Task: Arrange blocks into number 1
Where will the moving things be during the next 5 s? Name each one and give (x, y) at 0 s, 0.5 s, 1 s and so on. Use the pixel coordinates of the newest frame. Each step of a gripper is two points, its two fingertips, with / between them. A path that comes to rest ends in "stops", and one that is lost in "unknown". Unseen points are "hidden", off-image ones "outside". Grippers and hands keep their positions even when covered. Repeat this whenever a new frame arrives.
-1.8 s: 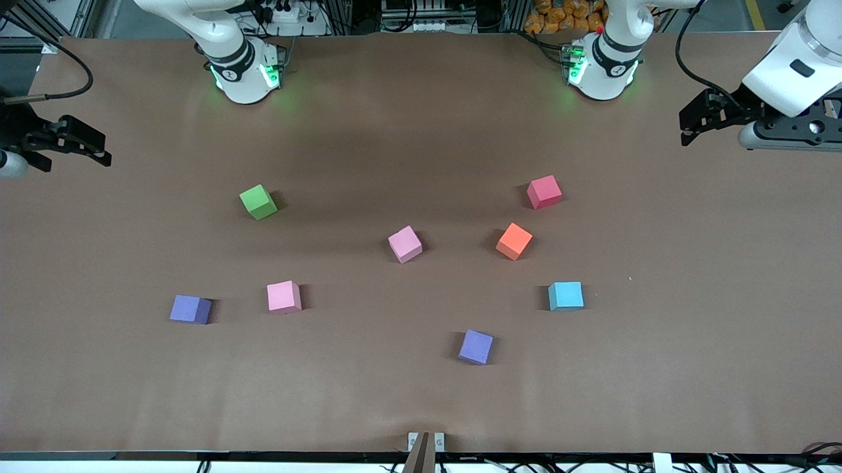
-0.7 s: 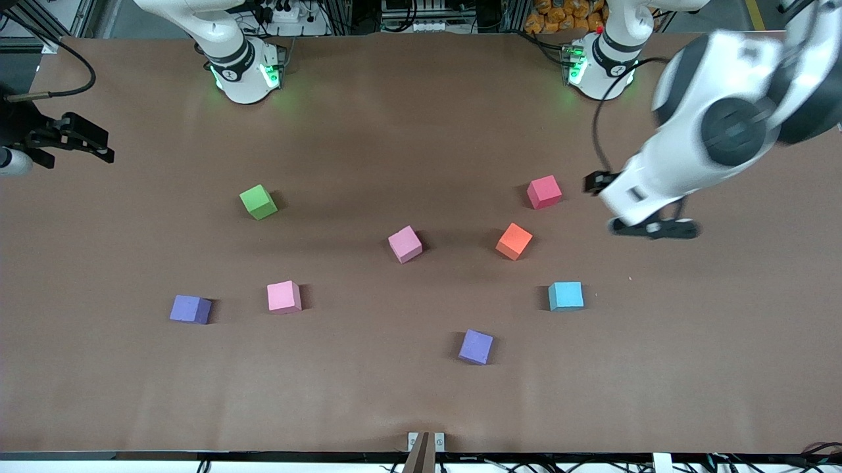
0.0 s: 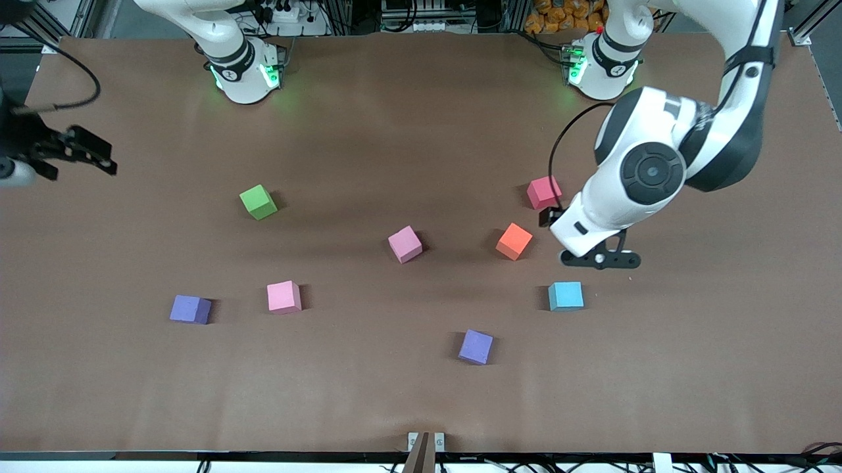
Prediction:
green block: (258, 201) (258, 201) (258, 201) (258, 201) (258, 201) (259, 201) (284, 194) hidden hidden hidden hidden
orange block: (514, 240) (514, 240) (514, 240) (514, 240) (514, 240) (514, 240) (515, 241) (508, 229) (498, 212) (487, 197) (470, 194)
robot's left gripper: (552, 227)/(596, 228) (517, 238)/(558, 245) (494, 240)/(531, 253) (494, 240)/(527, 255) (494, 233)/(526, 248) (495, 233)/(525, 247) (500, 236)/(520, 245) (508, 230)/(531, 235) (496, 215)/(520, 215) (472, 198)/(495, 195) (467, 194)/(490, 191)
robot's right gripper: (61, 176)/(115, 171) (143, 216)/(187, 210) (186, 204)/(224, 191) (227, 207)/(260, 191) (234, 207)/(265, 190) (245, 212)/(271, 198) (263, 206)/(283, 199) (339, 166)/(358, 164) (383, 138)/(401, 140) (401, 140)/(419, 142) (395, 143)/(426, 144)

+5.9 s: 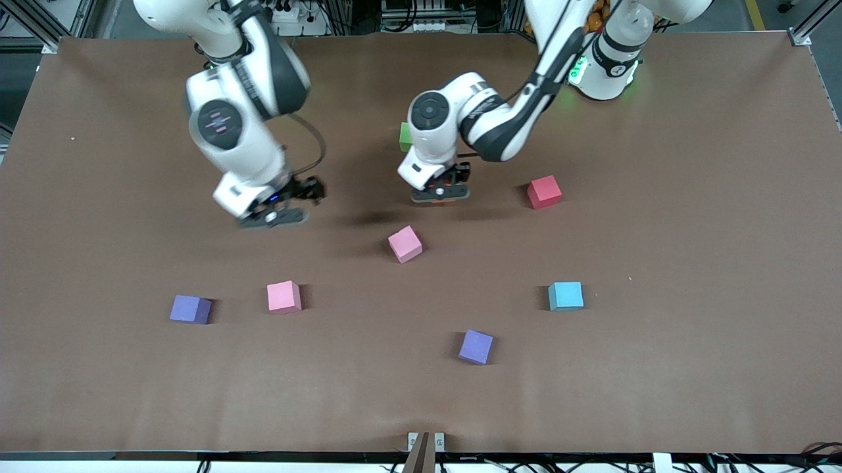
orange block: (441, 189) (413, 193) (408, 170) (410, 163) (412, 157) (413, 151) (413, 150) (413, 150) hidden (413, 150) (413, 150)
pink block: (284, 297) (284, 297) (284, 297) (284, 297) (281, 298) (276, 300) (267, 302) (262, 302) (232, 299) (213, 277) (220, 246)
robot's left gripper: (431, 187)/(453, 185) (401, 193)/(422, 192) (395, 173)/(416, 174) (400, 160)/(420, 161) (397, 153)/(417, 155) (401, 148)/(420, 150) (400, 147)/(423, 150) (393, 151)/(425, 154) (395, 205)/(429, 199) (397, 238)/(430, 225) (390, 250)/(422, 235)
robot's right gripper: (279, 204)/(318, 200) (232, 261)/(272, 258) (257, 287)/(295, 286) (250, 299)/(287, 294) (258, 302)/(294, 296) (262, 305)/(288, 301) (256, 305)/(278, 302) (250, 306)/(273, 302) (219, 304)/(243, 300) (194, 282)/(219, 279) (219, 242)/(246, 241)

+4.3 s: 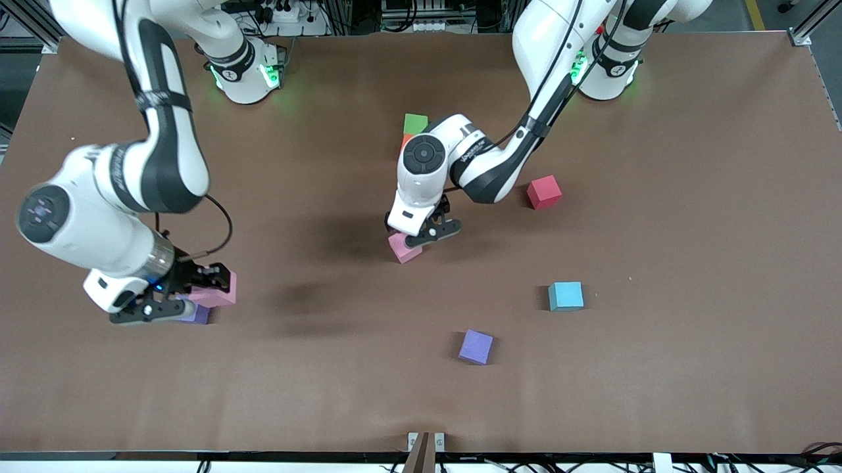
pink block: (214, 289) (211, 254) (237, 234) (240, 232) (243, 230) (242, 231) (241, 233) (244, 232) (265, 225) (324, 206) (384, 188)
pink block: (405, 243) (405, 243) (405, 243) (406, 243) (407, 243) hidden (472, 271) hidden hidden hidden (509, 265)
robot's left gripper: (398, 230)/(431, 218) (392, 248)/(424, 233) (391, 254)/(420, 237) (390, 253)/(420, 236) (393, 252)/(417, 240) (407, 245)/(428, 234) (456, 274)/(477, 262) (464, 267)/(487, 258) (464, 266)/(487, 257) (464, 266)/(487, 257) (492, 272)/(516, 264)
robot's right gripper: (201, 292)/(227, 288) (201, 254)/(228, 253) (225, 234)/(252, 233) (232, 230)/(258, 229) (232, 230)/(258, 229) (230, 233)/(257, 232) (230, 233)/(256, 232) (229, 234)/(255, 233) (249, 229)/(275, 227) (315, 211)/(339, 212) (373, 188)/(395, 190)

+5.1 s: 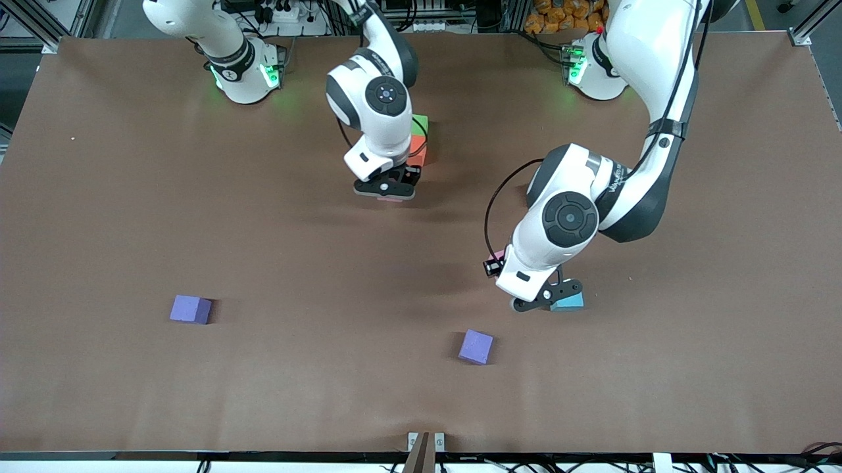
pink block: (392, 185) (404, 180) (409, 176) (409, 175) (410, 171) (410, 171) (410, 171) (410, 171) (410, 171) hidden hidden
robot's left gripper: (496, 272)/(520, 264) (492, 268)/(516, 260) (491, 265)/(515, 258) (490, 264)/(513, 257) (490, 264)/(513, 257) (489, 264)/(513, 257) (488, 263)/(511, 256) (486, 263)/(510, 256) (457, 253)/(481, 248) (390, 222)/(412, 221) (389, 208)/(411, 209)
robot's right gripper: (379, 186)/(400, 188) (393, 184)/(414, 186) (397, 179)/(417, 181) (397, 177)/(416, 179) (398, 175)/(418, 177) (399, 173)/(419, 175) (399, 173)/(418, 175) (385, 179)/(418, 182) (294, 230)/(334, 229) (162, 280)/(205, 277) (134, 309)/(174, 307)

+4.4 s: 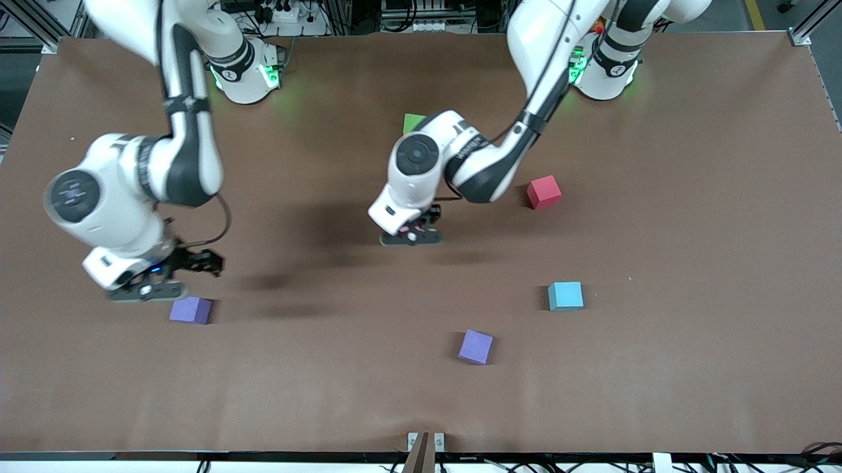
purple block: (191, 310) (191, 310) (191, 310) (191, 310) (190, 310) (202, 306) (230, 302) (246, 295) (297, 281) hidden hidden
robot's left gripper: (393, 225)/(416, 225) (389, 209)/(411, 210) (390, 196)/(411, 199) (396, 192)/(417, 196) (395, 186)/(415, 190) (394, 185)/(414, 189) (388, 180)/(415, 184) (395, 203)/(429, 203) (478, 258)/(517, 251) (580, 283)/(624, 273) (630, 228)/(675, 220)
robot's right gripper: (173, 275)/(216, 273) (133, 307)/(174, 305) (146, 319)/(184, 318) (163, 320)/(198, 319) (177, 317)/(200, 315) (186, 314)/(207, 312) (219, 311)/(241, 309) (234, 303)/(255, 302) (292, 286)/(314, 287) (350, 250)/(372, 251) (372, 227)/(392, 228)

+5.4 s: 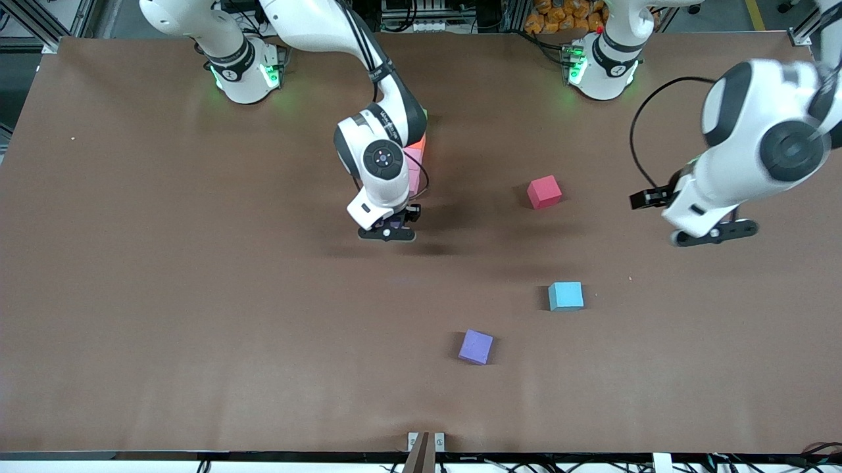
robot's left gripper: (639, 206)/(684, 198) (674, 198)/(726, 194) (687, 176)/(745, 179) (691, 173)/(751, 177) (680, 182)/(736, 188) (671, 178)/(726, 185) (667, 175)/(722, 182) (672, 172)/(727, 179) stops
robot's right gripper: (381, 221)/(401, 222) (384, 218)/(403, 219) (390, 212)/(410, 213) (389, 210)/(408, 210) (386, 207)/(415, 210) (358, 225)/(393, 228) (254, 250)/(298, 249) (137, 255)/(190, 251) (94, 248)/(149, 244) (33, 238)/(92, 231) outside/(51, 211)

